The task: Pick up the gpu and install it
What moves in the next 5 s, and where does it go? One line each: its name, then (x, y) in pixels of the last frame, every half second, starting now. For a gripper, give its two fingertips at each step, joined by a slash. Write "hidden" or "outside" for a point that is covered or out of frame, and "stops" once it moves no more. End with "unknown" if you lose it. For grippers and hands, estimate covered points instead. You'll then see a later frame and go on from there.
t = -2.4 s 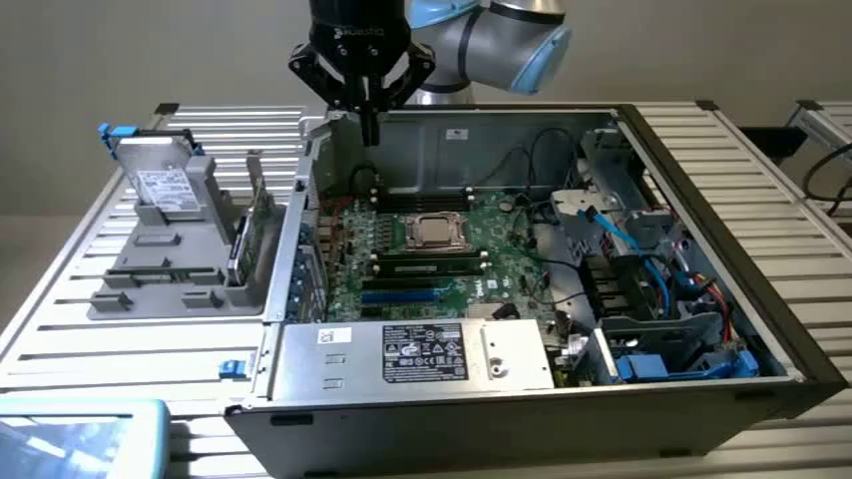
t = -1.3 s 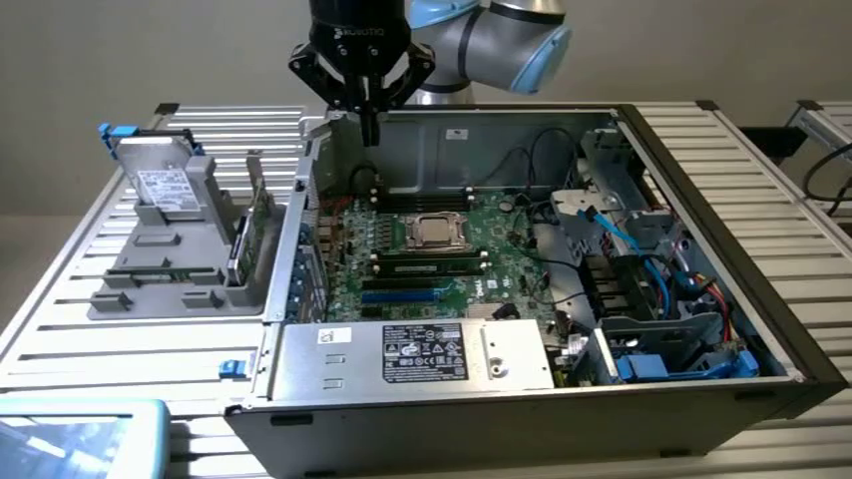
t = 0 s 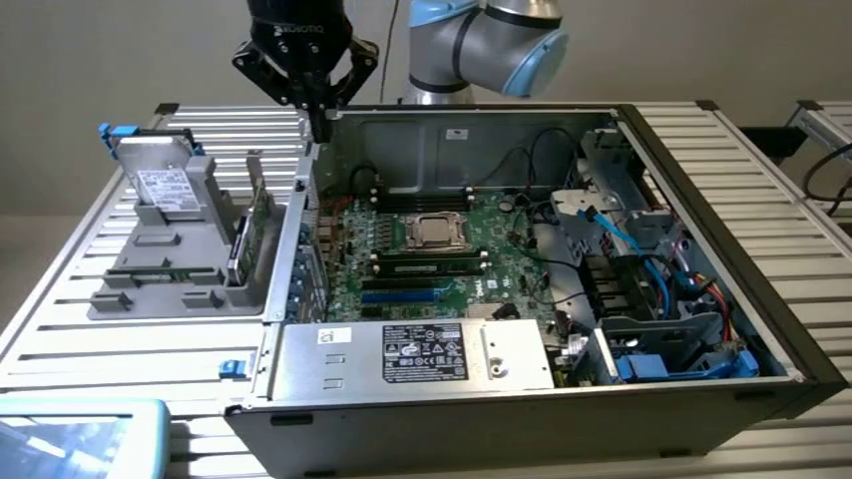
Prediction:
gripper: (325, 135)/(324, 135) (303, 135)/(301, 135) (281, 136)/(279, 136) (259, 137)/(258, 137) (237, 139)/(236, 139) (229, 138)/(227, 137) (224, 136)/(222, 136) stops

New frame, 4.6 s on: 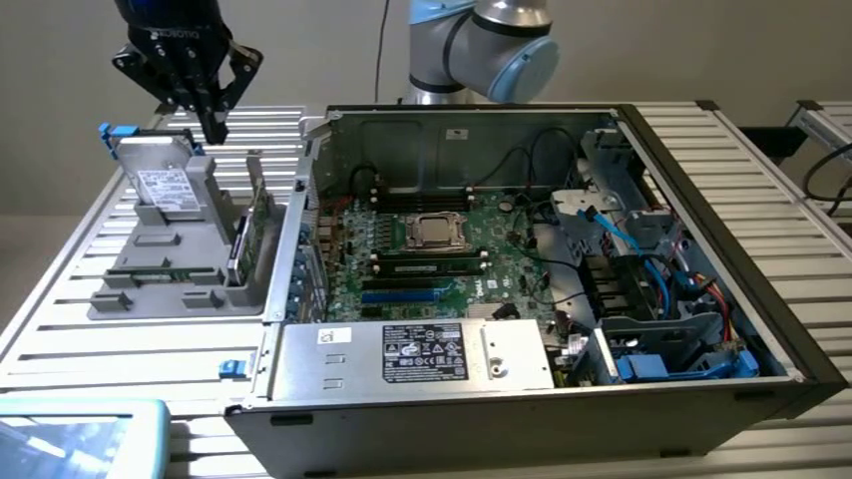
gripper: (218, 136)/(216, 136) (218, 139)/(217, 139) (218, 139)/(217, 139) (218, 139)/(217, 139) (219, 139)/(216, 139) (229, 139)/(206, 138) (233, 140)/(195, 138) (229, 144)/(192, 141) (228, 152)/(191, 150) (230, 160)/(193, 158) (232, 166)/(195, 164)

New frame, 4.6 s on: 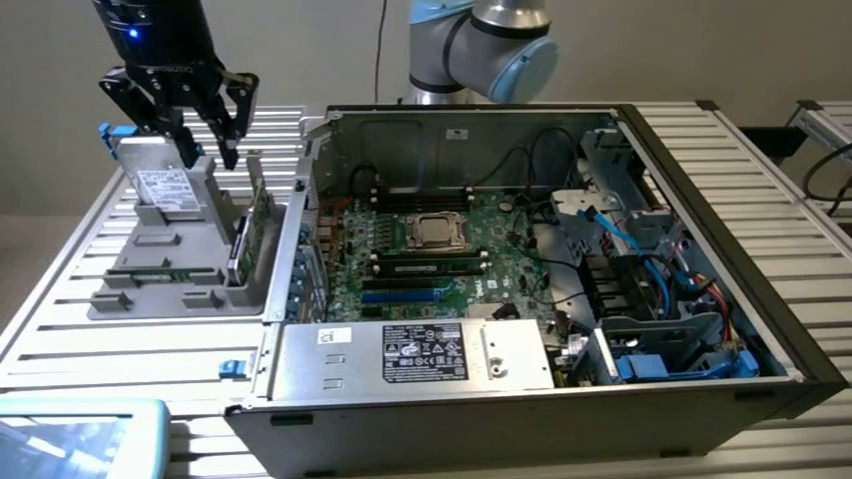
gripper: (230, 161)/(193, 159) (233, 167)/(196, 165) (236, 173)/(200, 171) (241, 179)/(206, 177) (244, 185)/(209, 183) (245, 189)/(211, 187) (246, 194)/(212, 193) (247, 197)/(214, 195) (249, 202)/(216, 200) (251, 208)/(218, 206) (253, 213)/(220, 211)

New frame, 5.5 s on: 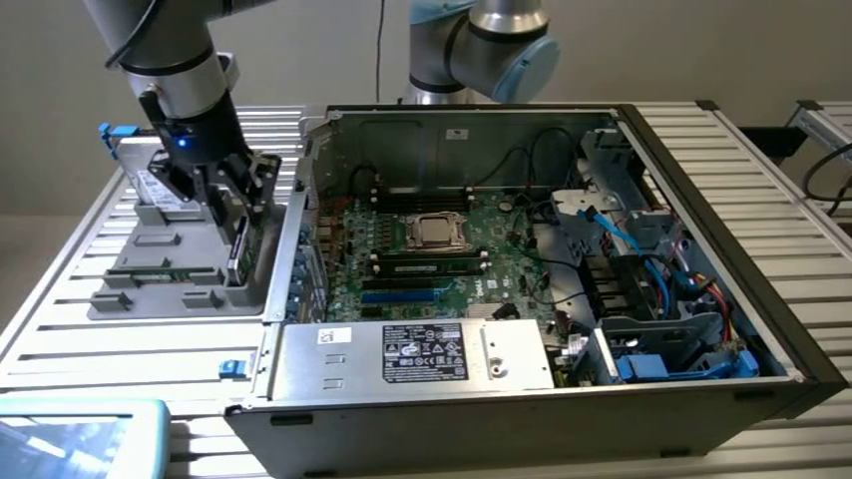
gripper: (255, 218)/(223, 217) (256, 224)/(225, 222) (258, 228)/(227, 227) (258, 230)/(227, 228) (260, 233)/(229, 232) stops

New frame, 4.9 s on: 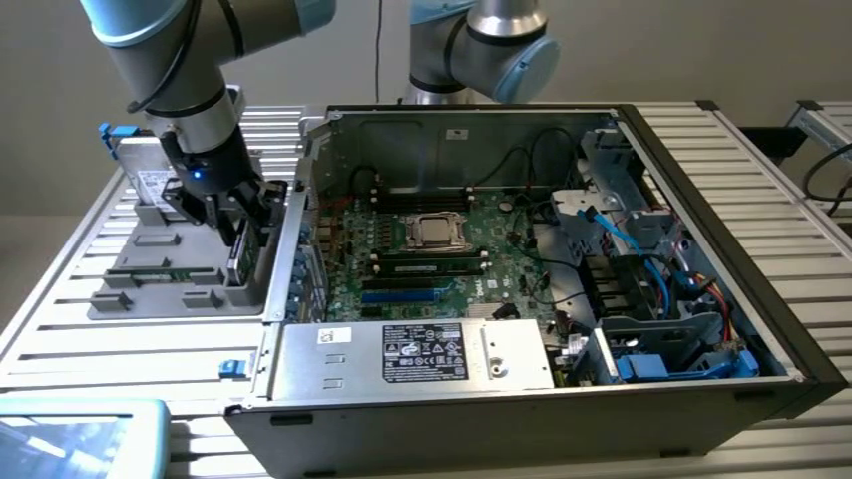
graphics card: (249, 236) (249, 236) (249, 236) (249, 236) (249, 236) (249, 236) (247, 235) (245, 234) (241, 226) (236, 217) (232, 208)
gripper: (262, 238)/(231, 237) (262, 239)/(232, 238) (256, 239)/(239, 239) (255, 240)/(240, 239) (254, 240)/(240, 239) (254, 240)/(240, 239) (254, 240)/(239, 239) (253, 238)/(238, 237) (250, 231)/(235, 231) (245, 219)/(230, 218) (240, 206)/(224, 205)

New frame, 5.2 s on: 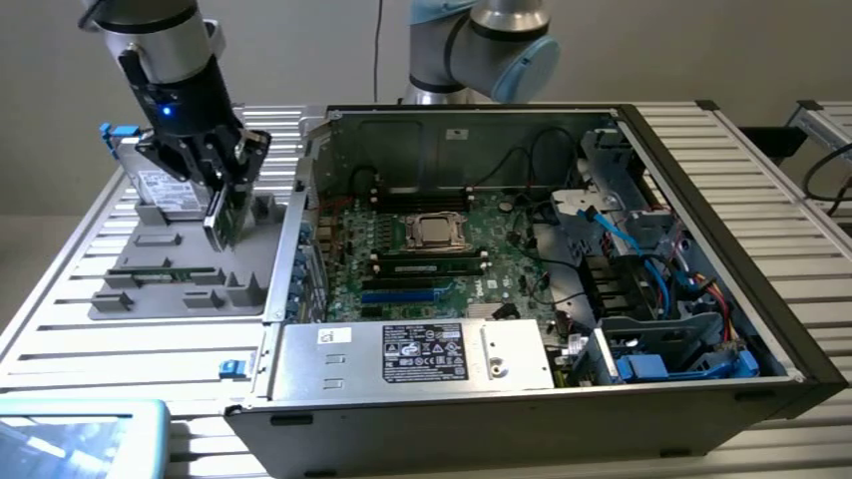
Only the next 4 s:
graphics card: (230, 205) (224, 190) (219, 175) (216, 160) (230, 151) (244, 142) (258, 133) (274, 127) (297, 131)
gripper: (238, 200)/(222, 200) (232, 185)/(216, 185) (226, 170)/(209, 170) (225, 155)/(207, 154) (232, 140)/(213, 139) (243, 124)/(224, 124) (261, 117)/(241, 116) (284, 119)/(264, 118) (308, 121)/(287, 120)

